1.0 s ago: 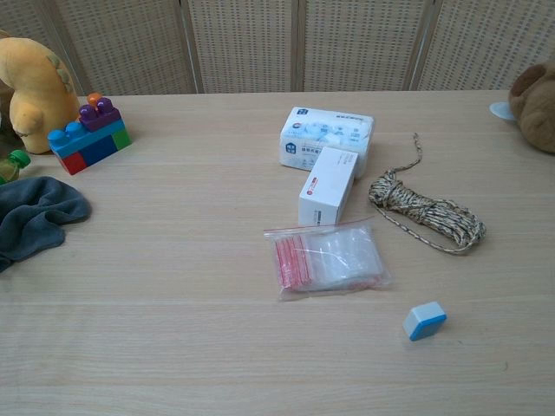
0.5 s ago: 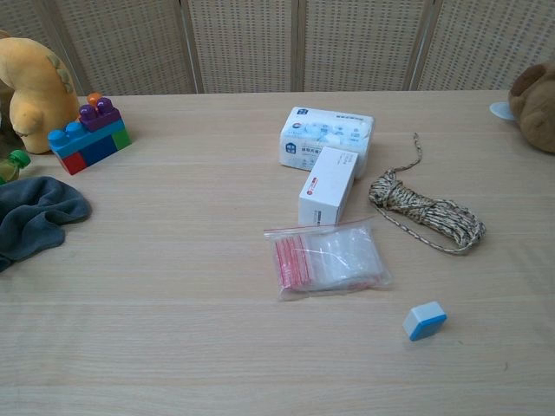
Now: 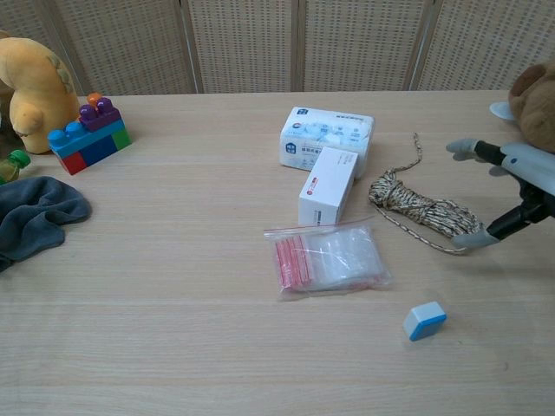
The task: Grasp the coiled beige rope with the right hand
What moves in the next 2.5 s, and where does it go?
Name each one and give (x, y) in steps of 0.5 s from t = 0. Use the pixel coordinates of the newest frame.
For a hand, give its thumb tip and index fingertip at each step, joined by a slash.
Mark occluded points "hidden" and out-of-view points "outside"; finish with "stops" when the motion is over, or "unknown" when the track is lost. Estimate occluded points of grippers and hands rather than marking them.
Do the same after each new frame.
coiled beige rope: (427, 209) (427, 209) (429, 213) (442, 217) (461, 144) (458, 62)
right robot hand: (454, 241)/(447, 148) (434, 249)/(429, 165) (424, 248)/(424, 178) (433, 230)/(441, 201) (448, 157)/(462, 123) (442, 75)/(460, 33)

